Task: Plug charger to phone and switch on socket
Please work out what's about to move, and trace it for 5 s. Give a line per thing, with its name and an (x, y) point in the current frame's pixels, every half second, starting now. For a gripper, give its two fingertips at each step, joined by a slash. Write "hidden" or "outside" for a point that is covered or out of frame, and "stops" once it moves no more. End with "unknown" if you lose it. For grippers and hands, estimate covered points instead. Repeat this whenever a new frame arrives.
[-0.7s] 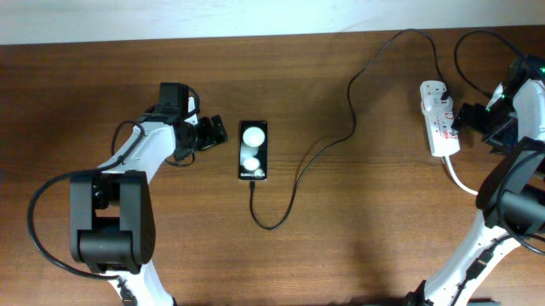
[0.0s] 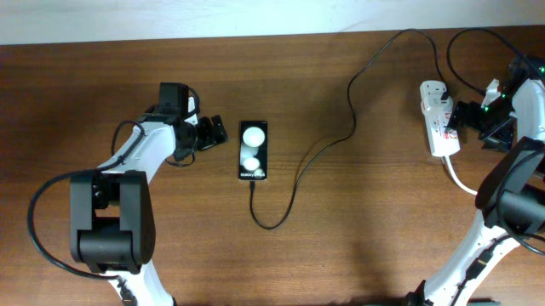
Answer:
robot's left gripper: (195, 148)/(226, 135) (195, 148)/(226, 135) (195, 148)/(226, 135) (190, 132)/(222, 119) (168, 143)/(205, 129) (182, 164)/(219, 165) (182, 190)/(218, 191) (175, 206)/(211, 205) (160, 202)/(200, 200) (147, 193)/(192, 194) (147, 193)/(192, 194)

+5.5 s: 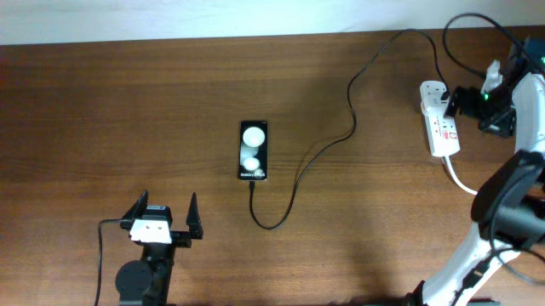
robot's right gripper: (444, 114)/(482, 128) (434, 69)/(489, 72) (440, 108)/(508, 100) (361, 165)/(401, 151) (356, 202)/(394, 188) (370, 190)/(414, 178) stops

